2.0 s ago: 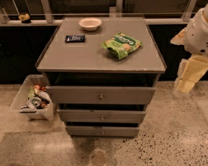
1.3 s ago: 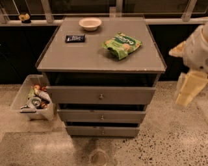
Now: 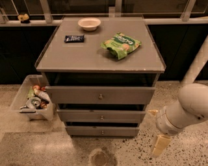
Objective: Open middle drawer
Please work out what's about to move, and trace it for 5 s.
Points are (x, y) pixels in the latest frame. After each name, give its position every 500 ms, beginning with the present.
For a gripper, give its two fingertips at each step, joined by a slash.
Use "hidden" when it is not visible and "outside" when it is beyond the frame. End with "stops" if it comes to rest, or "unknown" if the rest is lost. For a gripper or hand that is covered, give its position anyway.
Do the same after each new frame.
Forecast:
robot gripper: (148, 112)/(154, 156) (145, 114)/(150, 155) (141, 119)/(147, 158) (136, 126)/(143, 162) (128, 131)/(137, 165) (123, 134)/(133, 165) (124, 133)/(133, 165) (128, 125)/(135, 164) (134, 116)/(137, 158) (136, 114)/(138, 154) (136, 105)/(137, 142)

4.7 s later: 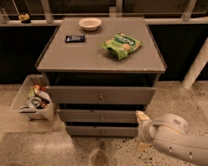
robot gripper: (136, 111)/(138, 150) (136, 102)/(137, 138) (136, 100)/(136, 134) (136, 104)/(135, 137) (135, 111)/(133, 143) (133, 112)/(131, 143) (129, 109)/(129, 140) (125, 107)/(126, 136) (125, 108)/(125, 136) (125, 108)/(124, 129) (125, 109)/(124, 122)

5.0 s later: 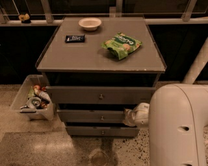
gray middle drawer: (101, 114) (101, 114) (101, 114) (101, 115) (101, 115) (101, 116) (101, 117) (101, 117) (101, 118) stops
robot gripper: (125, 109)/(124, 122) (125, 109)/(124, 122) (125, 110)/(124, 121) (125, 111)/(124, 122) (125, 112)/(124, 123) (125, 113)/(125, 125) (125, 114)/(125, 126) (125, 115)/(126, 127) (126, 117)/(126, 128) (126, 119)/(127, 130) (126, 119)/(127, 131)

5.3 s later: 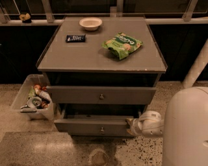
gray middle drawer: (101, 119) (101, 120) (101, 120) (101, 121) (101, 122) (101, 123) (101, 124) (101, 124) (100, 125) stops
robot gripper: (126, 119)/(127, 131) (127, 121)/(128, 132) (127, 121)/(128, 133) (127, 123)/(128, 135) (127, 125)/(129, 137) (127, 127)/(130, 139) (127, 129)/(130, 141) (127, 129)/(130, 141) (128, 130)/(131, 143) (128, 132)/(132, 145) (128, 134)/(132, 147)

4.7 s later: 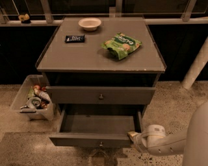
gray middle drawer: (100, 126) (100, 127) (100, 127) (100, 129) (100, 130) stops
robot gripper: (128, 133)/(132, 146) (128, 134)/(132, 147) (128, 135)/(132, 148) (129, 138)/(133, 151) (129, 140)/(134, 153) (130, 141)/(134, 154) (130, 142)/(134, 156) (130, 142)/(134, 156) (129, 142)/(134, 157) (129, 142)/(134, 156) (128, 140)/(134, 159)

